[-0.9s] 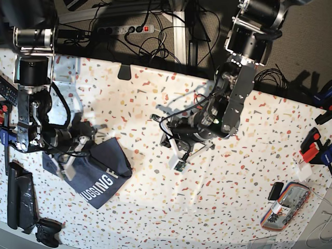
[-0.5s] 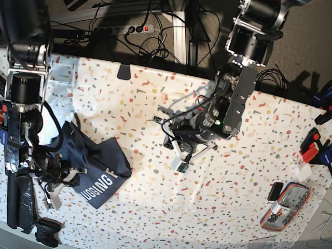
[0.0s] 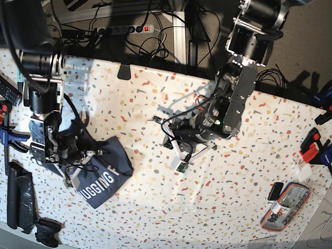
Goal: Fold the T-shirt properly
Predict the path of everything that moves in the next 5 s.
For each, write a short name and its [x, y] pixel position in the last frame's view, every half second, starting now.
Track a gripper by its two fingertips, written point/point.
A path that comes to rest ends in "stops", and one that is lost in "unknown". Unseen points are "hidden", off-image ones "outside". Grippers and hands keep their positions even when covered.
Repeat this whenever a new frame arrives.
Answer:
navy T-shirt with white lettering: [89, 163] [110, 154] [129, 143] [136, 139] [130, 128] [129, 126] [129, 128] [116, 121] [114, 117] [113, 119] [130, 131]
robot's left gripper: [163, 144]/[163, 144] [161, 150]/[161, 150] [155, 152]/[155, 152] [166, 132]/[166, 132] [130, 105]/[130, 105] [138, 165]/[138, 165] [154, 140]/[154, 140] [139, 107]/[139, 107] [136, 104]/[136, 103] [144, 109]/[143, 109] [164, 122]/[163, 122]
robot's right gripper: [96, 160]/[96, 160] [122, 137]/[122, 137] [145, 131]/[145, 131] [134, 128]/[134, 128] [101, 173]/[101, 173] [101, 157]/[101, 157] [108, 126]/[108, 126] [96, 157]/[96, 157] [134, 169]/[134, 169] [129, 185]/[129, 185] [103, 140]/[102, 140]

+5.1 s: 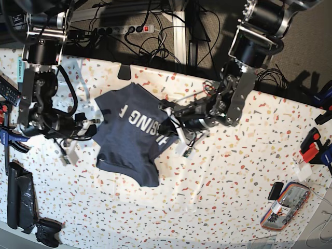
navy T-shirt with white lettering: [133, 133] [143, 137] [147, 137] [164, 141] [181, 144] [187, 145] stops
robot's left gripper: [167, 124]/[167, 124] [174, 124]/[174, 124] [173, 120]/[173, 120] [203, 134]/[203, 134] [212, 154]/[212, 154] [253, 164]/[253, 164] [286, 122]/[286, 122] [290, 57]/[290, 57] [262, 11]/[261, 11] outside outside
robot's right gripper: [99, 138]/[99, 138] [100, 134]/[99, 134] [120, 151]/[120, 151] [150, 155]/[150, 155] [141, 165]/[141, 165] [96, 148]/[96, 148] [38, 91]/[38, 91] [47, 30]/[47, 30] [76, 1]/[76, 1] outside outside

